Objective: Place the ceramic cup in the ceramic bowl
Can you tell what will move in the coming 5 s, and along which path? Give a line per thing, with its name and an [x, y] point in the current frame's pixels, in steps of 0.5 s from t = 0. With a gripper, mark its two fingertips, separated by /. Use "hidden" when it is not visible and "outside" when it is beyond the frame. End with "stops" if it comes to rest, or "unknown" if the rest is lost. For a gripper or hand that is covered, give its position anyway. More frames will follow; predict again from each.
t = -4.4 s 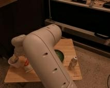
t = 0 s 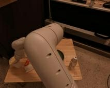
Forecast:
robot's right gripper: [11, 65]/[26, 59] [11, 66]/[26, 59] [9, 64]/[24, 58] [11, 62]/[26, 57] [13, 61]/[28, 56] [14, 62]/[29, 57] [15, 62]/[28, 58] [15, 63]/[28, 58] [14, 63]/[28, 58] [14, 64]/[27, 59] [13, 64]/[27, 59]

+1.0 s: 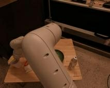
robot's right gripper: [9, 64]/[24, 58] [11, 62]/[26, 57] [13, 61]/[28, 56] [14, 62]/[29, 57] [15, 62]/[28, 58] [15, 63]/[28, 58] [14, 63]/[28, 58] [14, 64]/[27, 59] [13, 64]/[27, 59] [16, 64]/[25, 60] [20, 62]/[21, 62]

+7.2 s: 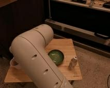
white ceramic cup: [16, 64] [16, 64] [16, 64] [16, 63] [17, 63] [17, 62] [16, 61] [16, 60] [16, 59] [17, 57] [18, 55]
robot's right gripper: [17, 65]/[22, 62] [17, 65]/[22, 63] [14, 66]/[24, 62] [15, 65]/[23, 63] [17, 64]/[20, 63] [17, 63]/[21, 62] [17, 62]/[20, 61] [17, 61]/[20, 60] [17, 60]/[20, 59] [17, 58]/[21, 57] [19, 57]/[22, 56]

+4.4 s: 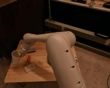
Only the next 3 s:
white ceramic cup: [16, 57] [18, 56] [22, 53] [26, 52] [32, 51] [37, 50] [41, 50]
robot's right gripper: [17, 58]/[20, 57] [18, 57]/[22, 56] [21, 54]/[25, 53] [27, 52]/[30, 52] [31, 53]/[34, 53] [37, 53]/[40, 53] [43, 51]/[46, 50]

